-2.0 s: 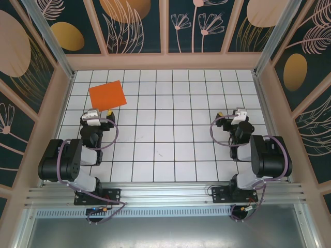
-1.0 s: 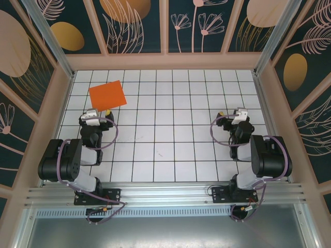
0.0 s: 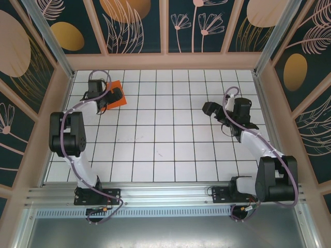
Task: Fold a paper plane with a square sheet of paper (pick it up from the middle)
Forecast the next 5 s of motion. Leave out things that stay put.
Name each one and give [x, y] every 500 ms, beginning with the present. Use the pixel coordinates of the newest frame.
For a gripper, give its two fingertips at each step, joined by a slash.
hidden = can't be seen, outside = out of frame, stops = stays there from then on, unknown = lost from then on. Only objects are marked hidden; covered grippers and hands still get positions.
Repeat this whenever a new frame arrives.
orange square paper sheet: [108, 96] [108, 96] [133, 108] [165, 125] [176, 133] [178, 135] [187, 136] [186, 136] [184, 135] [182, 135] [180, 134]
robot's left gripper: [104, 99]/[118, 93] [111, 101]/[123, 94] [128, 111]/[140, 107] [168, 130]/[179, 126] [154, 127]/[165, 118] [124, 126]/[137, 116] [122, 126]/[136, 117] [122, 126]/[138, 119] [121, 127]/[137, 120] [121, 127]/[137, 121] [124, 127]/[140, 121]
robot's right gripper: [204, 106]/[215, 112] [192, 110]/[204, 115] [193, 112]/[206, 117] [196, 113]/[209, 119] [187, 122]/[194, 126] [169, 143]/[178, 145] [189, 141]/[200, 142] [186, 129]/[199, 131] [172, 130]/[184, 128] [170, 123]/[185, 119] [183, 111]/[198, 114]

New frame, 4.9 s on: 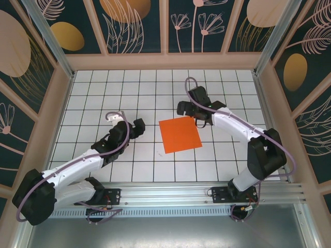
orange square paper sheet: [180, 134] [180, 134] [179, 136] [179, 136] [179, 136] [179, 136] [179, 136] [171, 129] [173, 131] [178, 134] [181, 135]
robot's left gripper: [123, 127]/[139, 121] [125, 127]/[141, 121] [125, 126]/[141, 120] [122, 125]/[139, 119] [123, 127]/[139, 120] [123, 128]/[140, 121] [124, 129]/[140, 122] [124, 129]/[140, 122] [127, 128]/[143, 122] [137, 127]/[152, 121] [143, 128]/[158, 123]
robot's right gripper: [181, 109]/[198, 112] [172, 129]/[186, 130] [173, 137]/[186, 139] [171, 129]/[186, 129] [172, 134]/[187, 133] [171, 136]/[186, 134] [173, 135]/[184, 134] [169, 125]/[175, 125] [174, 130]/[180, 132] [179, 129]/[188, 132] [184, 133]/[194, 135]

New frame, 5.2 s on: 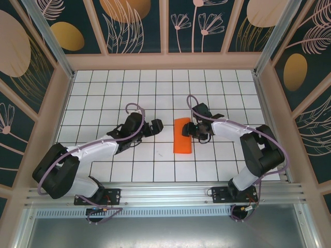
robot's left gripper: [145, 128]/[160, 124] [147, 128]/[162, 124] [148, 129]/[163, 125] [149, 129]/[164, 125] [149, 129]/[164, 125] [150, 129]/[164, 125] [151, 129]/[165, 125] [151, 130]/[165, 126] [151, 130]/[165, 126] stops

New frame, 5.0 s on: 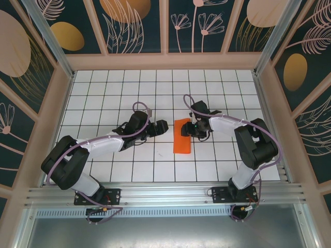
robot's left gripper: [154, 129]/[166, 126] [158, 130]/[167, 127] [165, 129]/[169, 127] [173, 131]/[176, 130] [177, 130]/[178, 130] [170, 128]/[172, 127] [157, 120]/[159, 119] [161, 124]/[163, 123] [169, 126]/[171, 125] [178, 127]/[178, 127] [177, 132]/[178, 132]

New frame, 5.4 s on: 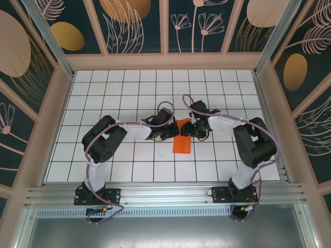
robot's right gripper: [184, 134]/[193, 136] [185, 127]/[190, 128] [183, 136]/[186, 137] [184, 138]/[187, 139] [186, 144]/[188, 145] [184, 145]/[186, 146] [184, 149]/[186, 150] [185, 152]/[187, 153] [184, 139]/[187, 140] [184, 141]/[187, 142] [185, 133]/[187, 134]

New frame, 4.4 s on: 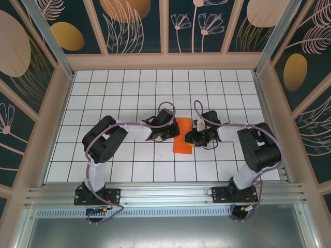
robot's right gripper: [184, 141]/[187, 142] [184, 132]/[187, 133] [184, 127]/[187, 129] [186, 127]/[188, 129] [185, 119]/[188, 120] [186, 120]/[189, 121] [186, 119]/[189, 121] [186, 119]/[189, 120] [186, 119]/[189, 121] [184, 124]/[187, 125] [185, 124]/[188, 125]

